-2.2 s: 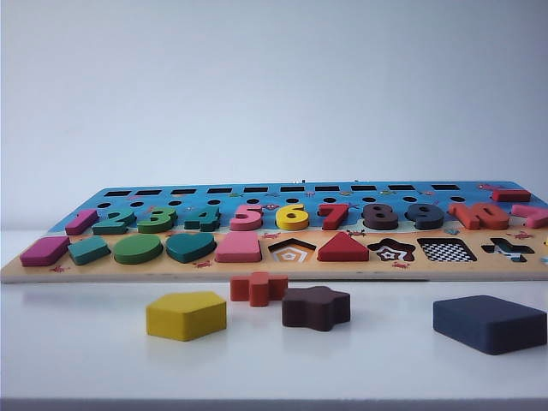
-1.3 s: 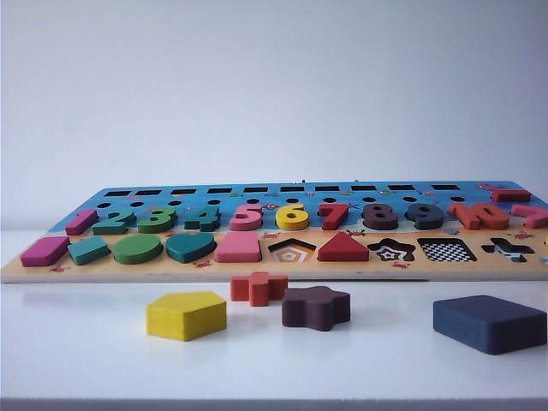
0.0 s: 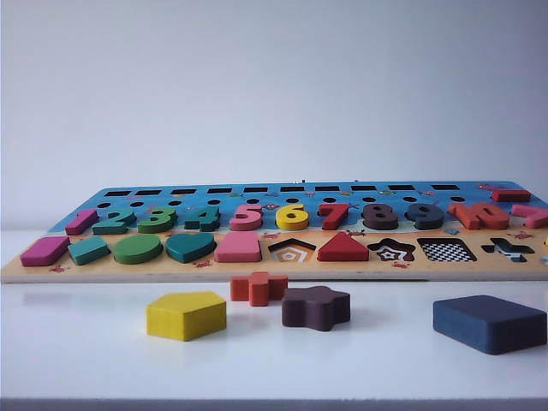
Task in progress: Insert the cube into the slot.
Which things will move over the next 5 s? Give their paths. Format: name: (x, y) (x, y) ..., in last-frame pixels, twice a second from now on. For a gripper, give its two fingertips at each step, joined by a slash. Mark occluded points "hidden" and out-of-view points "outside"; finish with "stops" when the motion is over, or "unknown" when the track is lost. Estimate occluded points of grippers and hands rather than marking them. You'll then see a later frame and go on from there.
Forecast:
robot's left gripper: outside (40, 24)/(40, 24) (33, 48)/(33, 48) stops
robot's right gripper: outside outside outside outside outside (487, 49)/outside (448, 118)/outside (418, 192)/(524, 214) (425, 250)/(530, 255) (417, 293)/(524, 294) (436, 327)/(529, 323)

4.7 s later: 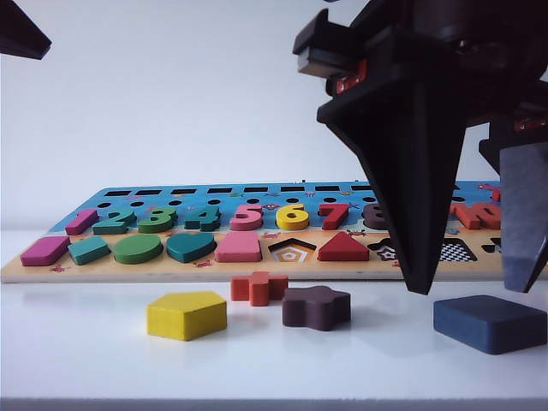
dark blue square block: (490, 324) (490, 324) (486, 325) (486, 322) (458, 228) (468, 179) (457, 193) (455, 216) (443, 228) (443, 227) (448, 228)
robot's right gripper: (417, 299)/(515, 299) (439, 330)/(525, 327) (454, 329)/(511, 327) (457, 326)/(509, 324) (426, 212)/(470, 215) (448, 178)/(489, 181) (429, 195)/(469, 198) (434, 219)/(474, 221) (422, 230)/(461, 233) (423, 230)/(461, 232) (430, 231)/(469, 233)

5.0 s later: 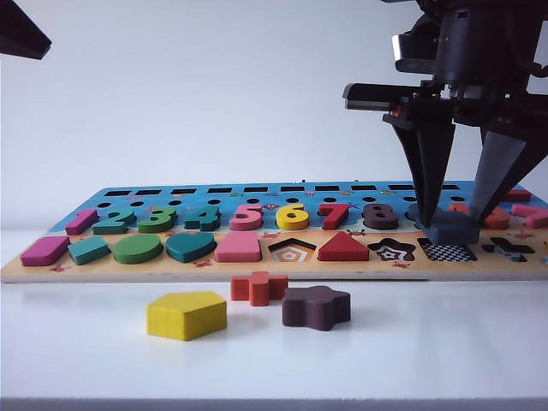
dark blue square block: (449, 228) (447, 231) (445, 239) stops
robot's right gripper: (430, 231)/(469, 233) (430, 239)/(469, 241) (422, 243)/(461, 245) (425, 244)/(465, 247) stops

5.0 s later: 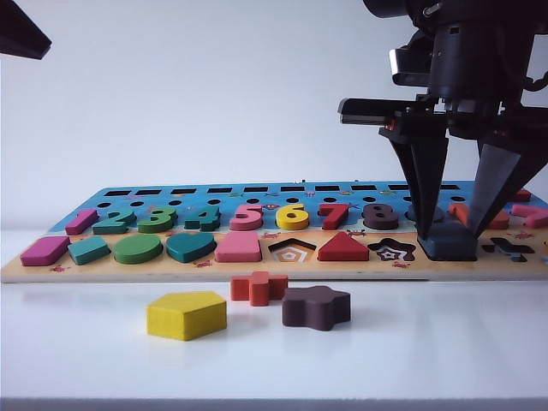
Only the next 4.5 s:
robot's left gripper: (33, 48)/(33, 48) (33, 48)/(33, 48) (33, 48)/(33, 48) (33, 48)/(33, 48) (33, 48)/(33, 48) (33, 48)/(33, 48) (30, 40)/(30, 39) (30, 15)/(30, 15) outside outside
robot's right gripper: (428, 244)/(468, 246) (417, 244)/(481, 247) (423, 244)/(488, 245) (427, 244)/(491, 244) (414, 239)/(477, 241) (396, 92)/(454, 107) outside outside outside outside

